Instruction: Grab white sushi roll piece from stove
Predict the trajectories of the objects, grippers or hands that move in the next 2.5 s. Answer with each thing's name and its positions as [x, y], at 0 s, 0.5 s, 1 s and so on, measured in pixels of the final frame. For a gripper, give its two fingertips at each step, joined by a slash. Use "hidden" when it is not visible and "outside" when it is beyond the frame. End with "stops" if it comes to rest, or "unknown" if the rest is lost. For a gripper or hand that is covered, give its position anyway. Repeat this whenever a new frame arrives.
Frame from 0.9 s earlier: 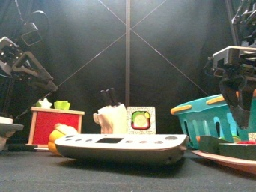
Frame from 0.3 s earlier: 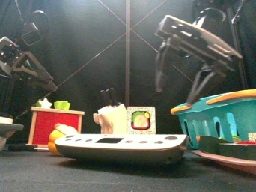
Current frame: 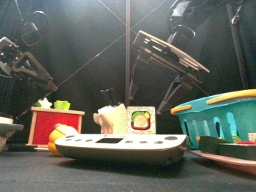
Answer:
right gripper: [130, 99]/[158, 113] [124, 111]/[154, 123] [122, 120]/[153, 129] [122, 123]/[153, 131] [121, 124]/[152, 132] [121, 125]/[152, 133]

